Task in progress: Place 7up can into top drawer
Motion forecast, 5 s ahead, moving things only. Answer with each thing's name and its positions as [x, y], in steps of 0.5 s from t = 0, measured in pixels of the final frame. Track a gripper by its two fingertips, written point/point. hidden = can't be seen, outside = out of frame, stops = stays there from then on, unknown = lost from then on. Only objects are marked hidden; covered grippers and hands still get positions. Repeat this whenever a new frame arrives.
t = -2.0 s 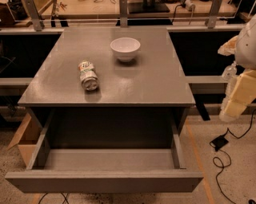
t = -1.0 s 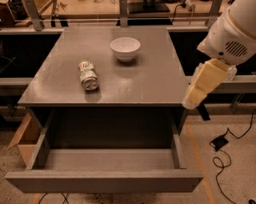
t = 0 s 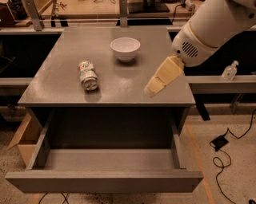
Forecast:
robot gripper: [148, 94]/[176, 49] [132, 88]/[162, 47] [114, 83]/[152, 48] [98, 80]/[143, 52] [87, 76]/[136, 55] [78, 74]/[130, 57] [72, 77]/[124, 63] [69, 78]/[118, 63] [71, 80]/[112, 67] [76, 81]/[104, 72] [78, 81]/[100, 74]

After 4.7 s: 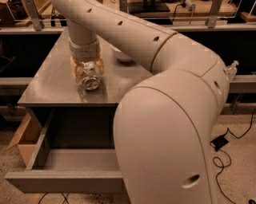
7up can: [89, 75] [88, 75] [88, 74] [89, 75] [92, 81] [95, 88] [97, 90] [97, 94] [99, 104] [99, 115] [99, 123]
robot gripper: [78, 82]/[102, 74] [78, 81]/[99, 74] [80, 80]/[99, 71] [82, 81]/[100, 70] [87, 89]/[101, 76] [92, 97]/[102, 82] [94, 100]/[102, 84] [95, 104]/[103, 88] [98, 115]/[104, 99] [100, 125]/[104, 109] [101, 134]/[105, 118]

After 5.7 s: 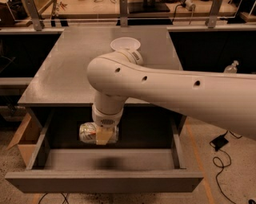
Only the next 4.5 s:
7up can: [99, 133] [104, 133] [107, 133] [110, 135] [114, 136] [114, 138] [114, 138] [115, 141] [123, 146] [125, 146]
robot gripper: [102, 144]/[105, 127] [106, 143]/[110, 127] [109, 144]/[113, 128] [112, 145]/[116, 129] [115, 146]/[119, 131] [116, 147]/[120, 132] [116, 148]/[120, 133] [116, 150]/[120, 132] [116, 158]/[122, 127] [120, 162]/[125, 125]

